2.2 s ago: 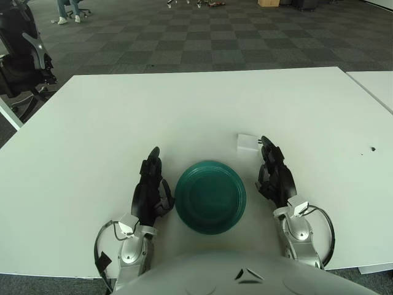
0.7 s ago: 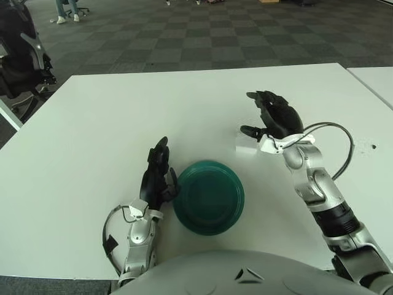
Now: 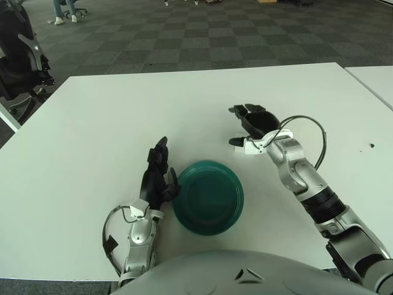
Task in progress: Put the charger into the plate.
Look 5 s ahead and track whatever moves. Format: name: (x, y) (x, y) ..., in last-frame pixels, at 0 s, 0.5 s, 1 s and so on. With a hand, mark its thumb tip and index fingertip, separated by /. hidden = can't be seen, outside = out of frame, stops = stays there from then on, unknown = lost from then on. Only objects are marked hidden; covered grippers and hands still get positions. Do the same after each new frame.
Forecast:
white charger: (247, 143) (247, 143) (248, 142) (249, 137) (251, 132) (252, 130) (249, 130) (247, 130) (246, 125) (232, 115) (222, 133)
right robot hand: (230, 142)/(229, 109) (230, 155)/(227, 125) (234, 153)/(234, 126) (236, 145)/(238, 121) (234, 140)/(240, 120) (233, 138)/(240, 119) (231, 138)/(237, 120) (231, 140)/(235, 121) (236, 139)/(234, 116) (223, 132)/(216, 105) (217, 154)/(201, 124)

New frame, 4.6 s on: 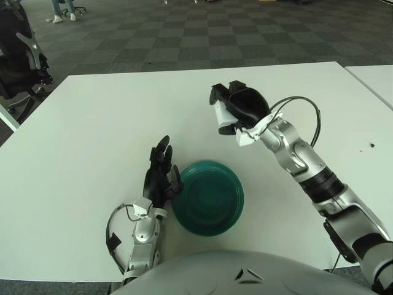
white charger: (228, 113) (220, 138) (211, 182) (205, 217) (211, 202) (209, 197) (209, 194) (212, 191) (216, 189) stops
right robot hand: (219, 131)/(212, 103) (216, 160)/(198, 130) (213, 206)/(188, 173) (211, 245)/(181, 209) (220, 225)/(183, 197) (216, 220)/(185, 192) (214, 217)/(186, 189) (215, 216)/(188, 187) (216, 214)/(189, 183) (217, 211)/(185, 174) (216, 209)/(182, 165)

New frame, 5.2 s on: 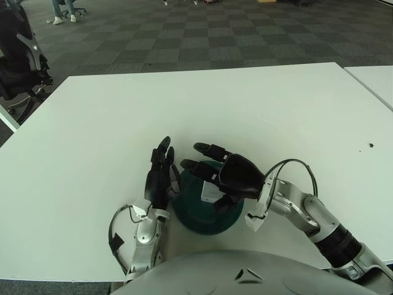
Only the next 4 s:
left robot hand: (173, 165)/(168, 137) (174, 166)/(168, 138) (175, 166)/(168, 139) (173, 167)/(166, 139) (169, 170)/(165, 142) (158, 177)/(158, 149) (151, 181)/(149, 152) (154, 181)/(149, 152) (156, 181)/(147, 151)
right robot hand: (215, 208)/(181, 163) (220, 185)/(198, 144) (225, 161)/(214, 124) (251, 145)/(245, 120) (266, 146)/(256, 124) (273, 153)/(263, 131) (265, 161)/(256, 134) (261, 162)/(254, 134) (259, 160)/(259, 130)

